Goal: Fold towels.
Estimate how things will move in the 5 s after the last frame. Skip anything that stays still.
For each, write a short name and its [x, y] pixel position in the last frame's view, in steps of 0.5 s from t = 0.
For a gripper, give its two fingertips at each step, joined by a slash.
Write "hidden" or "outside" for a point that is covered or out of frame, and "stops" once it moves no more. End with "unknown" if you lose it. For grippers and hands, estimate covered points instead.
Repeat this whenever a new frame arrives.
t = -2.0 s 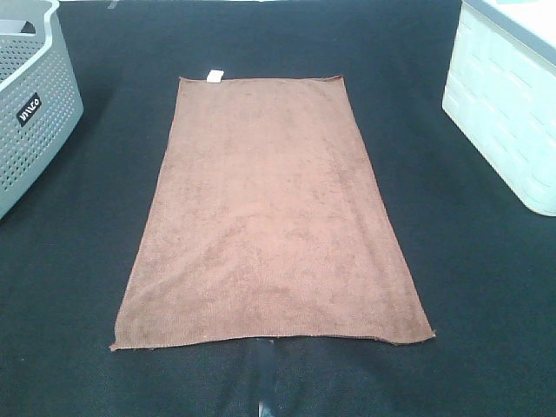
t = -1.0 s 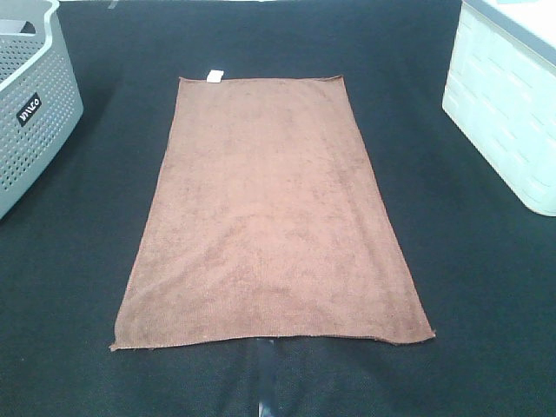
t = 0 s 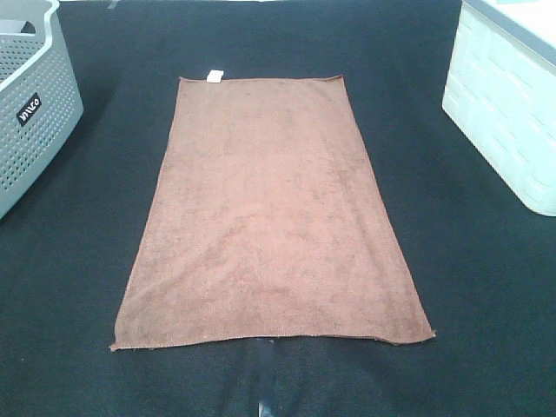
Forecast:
left gripper: outside outside outside outside outside outside [102, 267]/[48, 300] [130, 288]/[79, 321] [147, 287]/[102, 319] [172, 290]/[143, 305] [148, 300]/[143, 308]
right gripper: outside outside outside outside outside [537, 254]/[553, 275] [447, 284]/[504, 302] [404, 291]/[453, 315] [385, 298]/[429, 322] [364, 303]/[395, 314] [390, 319]/[394, 326]

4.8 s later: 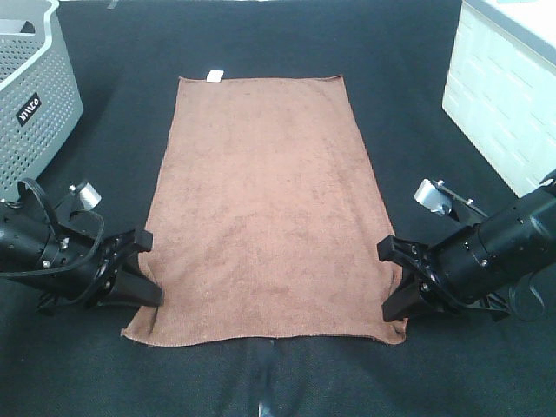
brown towel: [268, 223] [263, 234] [263, 275] [263, 228] [263, 191] [262, 170] [262, 157] [263, 151] [263, 155] stops
left gripper: [162, 296]/[157, 303] [128, 306]/[123, 315] [95, 374]/[89, 385] [117, 269]/[113, 277] [141, 173]/[137, 180] [164, 106]/[160, 112] [172, 95]/[168, 100] [180, 89]/[172, 97] [187, 96]/[175, 103] [170, 120]/[138, 134] [154, 153]/[108, 174]
right gripper: [384, 312]/[388, 319] [398, 329]/[403, 337] [427, 400]/[433, 412] [393, 274]/[398, 282] [366, 172]/[371, 177] [351, 117]/[356, 121] [348, 107]/[354, 111] [344, 102]/[358, 109] [336, 101]/[370, 112] [341, 112]/[379, 125] [356, 126]/[397, 140]

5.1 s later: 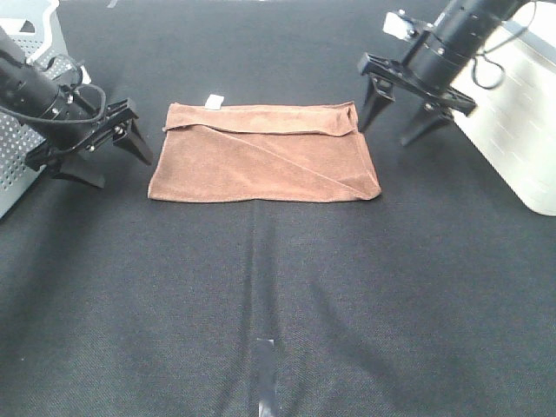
brown towel: [263, 155] [263, 155] [263, 155] [262, 155] [260, 172] [257, 187] stops
left gripper: [151, 162]/[103, 185] [167, 158]/[120, 179] [181, 169]/[140, 187] [175, 184]/[155, 193] [152, 208]/[147, 212] [136, 210]/[130, 214] [129, 178]/[123, 183] [133, 157]/[118, 164] [156, 157]/[114, 173] [171, 161]/[120, 179] [170, 171]/[143, 181]
right gripper: [361, 129]/[403, 143] [363, 151]/[407, 165] [350, 173]/[388, 185] [351, 185]/[369, 191] [364, 204]/[370, 206] [372, 208]/[377, 210] [368, 184]/[374, 186] [362, 169]/[374, 172] [351, 169]/[379, 179] [343, 168]/[383, 183] [344, 166]/[384, 180]

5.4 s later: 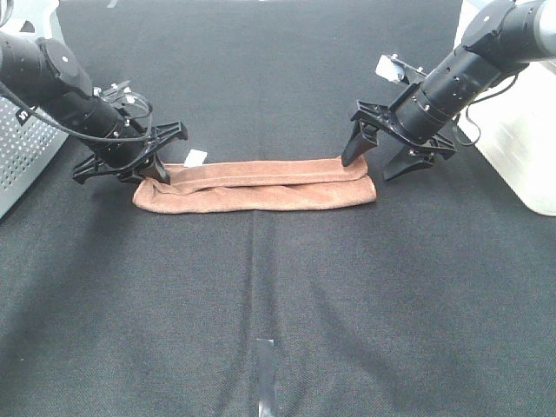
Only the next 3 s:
brown towel: [255, 185] [223, 173] [225, 167] [257, 174] [270, 180] stops
left gripper: [169, 180]/[162, 182] [151, 126]/[143, 130] [184, 103]/[175, 107] [274, 115]/[230, 130] [315, 96]/[239, 127] [269, 39]/[221, 76] [252, 43]/[207, 80]
right gripper: [344, 164]/[385, 178] [343, 167]/[385, 182] [344, 164]/[385, 181] [351, 149]/[394, 165] [340, 131]/[384, 149] [278, 131]/[316, 157] [242, 161]/[279, 186]

